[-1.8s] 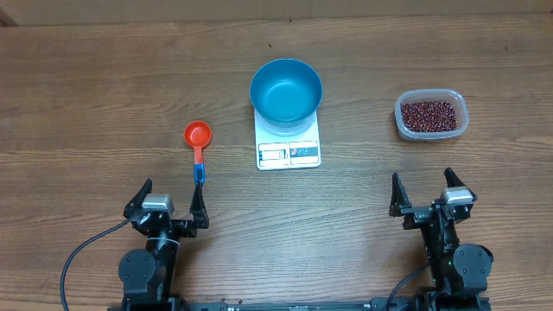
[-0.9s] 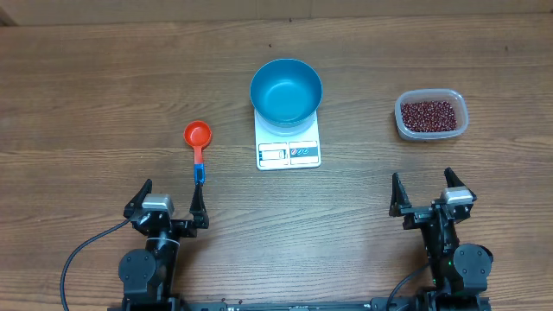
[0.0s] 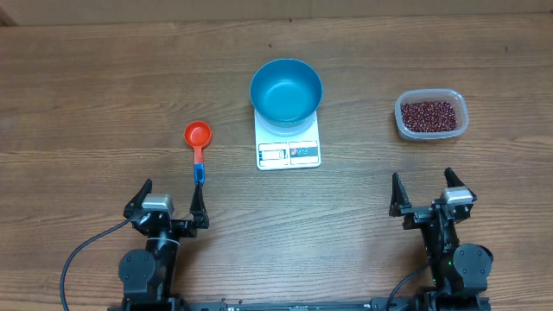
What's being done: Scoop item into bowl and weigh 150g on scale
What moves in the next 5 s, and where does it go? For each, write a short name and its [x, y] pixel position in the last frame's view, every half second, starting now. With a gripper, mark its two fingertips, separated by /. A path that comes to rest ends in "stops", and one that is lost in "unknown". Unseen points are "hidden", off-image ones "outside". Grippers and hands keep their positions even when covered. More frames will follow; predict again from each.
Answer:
robot's left gripper: [153, 181]/[198, 183] [153, 181]/[198, 183] [153, 181]/[198, 183] [153, 181]/[198, 183] [153, 181]/[198, 183] [153, 181]/[198, 183] [153, 181]/[198, 183] [153, 182]/[198, 183] [137, 181]/[188, 182] [131, 166]/[184, 167] [128, 162]/[182, 162]

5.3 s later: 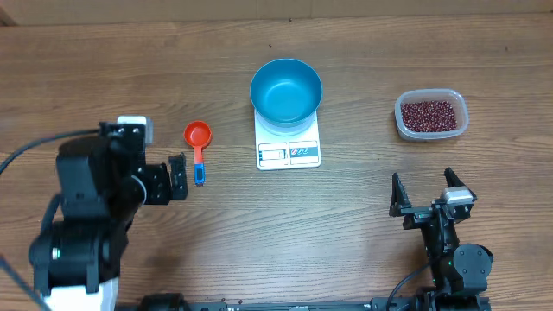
robot's left gripper: [131, 158]/[184, 159] [135, 142]/[186, 141] [132, 135]/[181, 132] [135, 136]/[182, 132] [135, 131]/[182, 128] [137, 131]/[183, 128] [146, 136]/[189, 133] [154, 138]/[194, 135] [155, 128]/[194, 126] stops

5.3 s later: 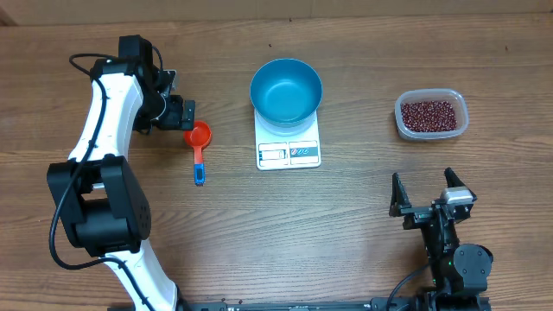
red scoop with blue handle: [198, 147] [198, 147] [198, 147] [198, 147] [198, 147] [198, 147] [198, 149] [199, 151] [199, 152] [197, 154] [193, 158]
robot's left gripper: [154, 126]/[193, 126] [154, 124]/[193, 124] [156, 130]/[194, 130] [160, 128]/[199, 131] [161, 132]/[199, 135] [163, 134]/[200, 137] [165, 141]/[201, 144] [165, 142]/[202, 145] [166, 144]/[202, 148] [177, 146]/[190, 147] [184, 153]/[185, 153]

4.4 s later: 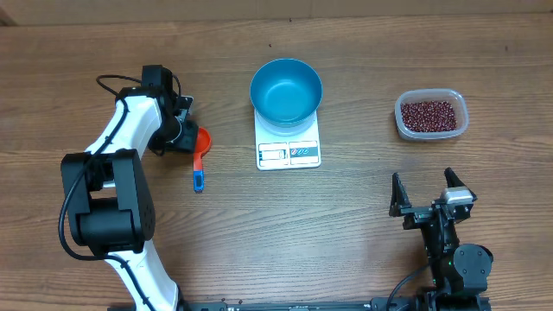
red scoop with blue handle: [198, 153] [194, 157] [189, 156] [186, 140] [191, 146] [194, 149] [203, 155] [216, 164] [232, 168] [248, 164] [257, 161]
robot's left gripper: [174, 146]/[194, 148] [184, 150]/[184, 150] [177, 137]/[177, 137] [175, 130]/[175, 130] [177, 139]/[177, 139] [177, 148]/[178, 148] [178, 164]/[178, 163] [187, 171]/[187, 171] [211, 164]/[212, 164] [235, 163]/[235, 162] [235, 163]/[235, 163]

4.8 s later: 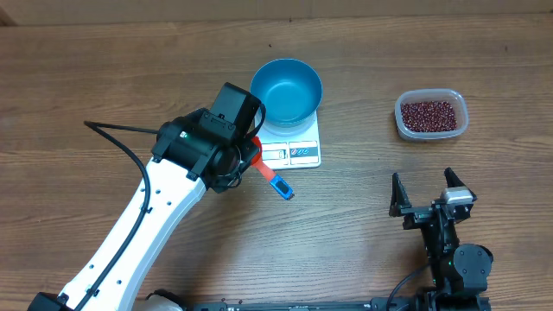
red scoop with blue handle: [257, 162] [257, 161] [257, 159] [261, 155] [264, 152] [267, 148] [269, 147] [274, 144] [294, 136] [312, 137] [329, 140]
robot's left gripper: [235, 162]/[236, 162] [234, 163]/[235, 163] [234, 162]/[234, 162] [239, 164]/[240, 163] [242, 159]/[242, 159] [243, 157]/[243, 157] [243, 158]/[243, 158] [254, 154]/[254, 154] [277, 147]/[278, 147] [300, 151]/[300, 151] [308, 154]/[309, 154]
robot's right gripper: [397, 175]/[444, 171] [397, 175]/[444, 171] [397, 175]/[444, 171] [397, 175]/[444, 171] [397, 175]/[444, 171] [396, 174]/[438, 171] [410, 174]/[443, 176] [375, 146]/[390, 152] [357, 130]/[363, 147] [332, 140]/[339, 147] [333, 141]/[339, 144]

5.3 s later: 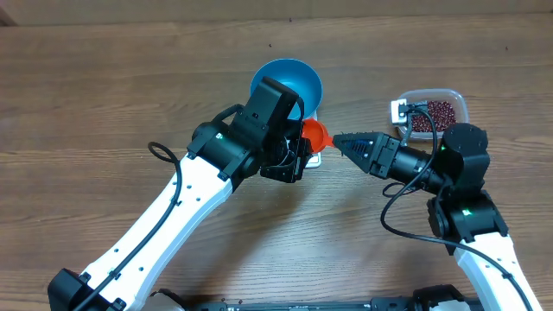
red scoop with blue handle: [332, 140] [329, 140] [334, 141] [361, 147] [400, 132] [410, 131] stops
robot's left gripper: [309, 153]/[309, 153] [308, 156]/[309, 150] [301, 176]/[316, 129] [290, 167]/[321, 132] [270, 154]/[302, 150] [268, 148]/[268, 148] [289, 141]/[289, 141] [293, 153]/[293, 153] [291, 156]/[291, 156] [294, 153]/[294, 153] [296, 150]/[296, 150]
robot's right gripper: [336, 139]/[339, 141] [336, 141]/[336, 141] [340, 142]/[340, 142] [362, 147]/[362, 147] [402, 129]/[402, 129] stops

